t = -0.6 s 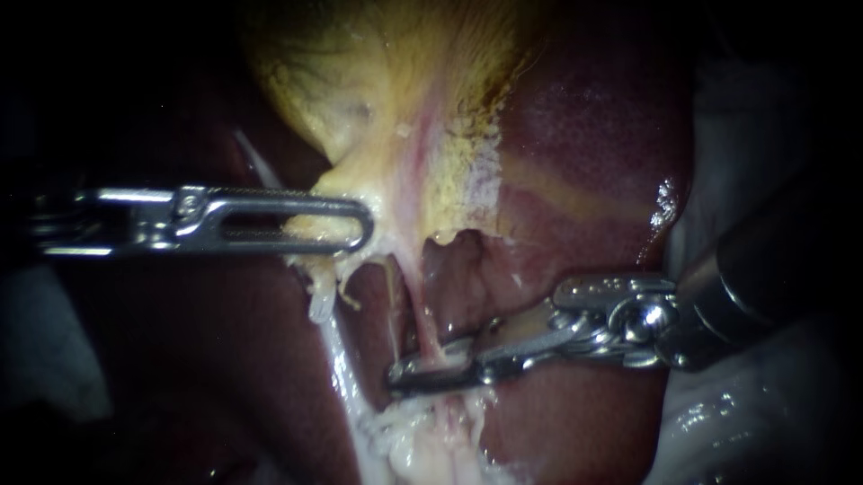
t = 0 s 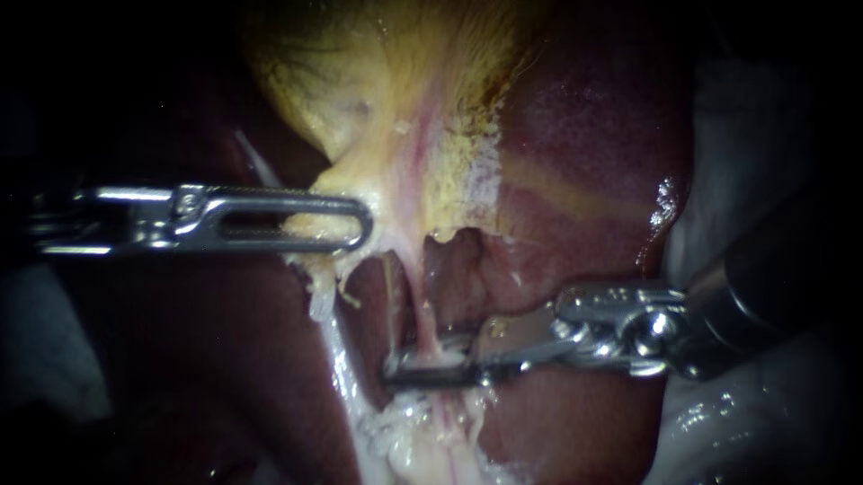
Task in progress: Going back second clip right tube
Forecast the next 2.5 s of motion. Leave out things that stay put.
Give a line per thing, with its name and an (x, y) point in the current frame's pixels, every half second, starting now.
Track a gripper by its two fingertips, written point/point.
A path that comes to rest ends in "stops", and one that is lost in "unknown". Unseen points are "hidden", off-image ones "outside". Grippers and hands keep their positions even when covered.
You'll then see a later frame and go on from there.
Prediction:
white plastic surgical clip: (426, 362) (440, 362) (446, 363) (442, 365) (432, 364) (426, 364)
right gripper: (390, 361)/(384, 383) (427, 338)/(410, 396) (454, 313)/(437, 394) (471, 279)/(467, 365) (502, 232)/(505, 325) (520, 203)/(527, 300)

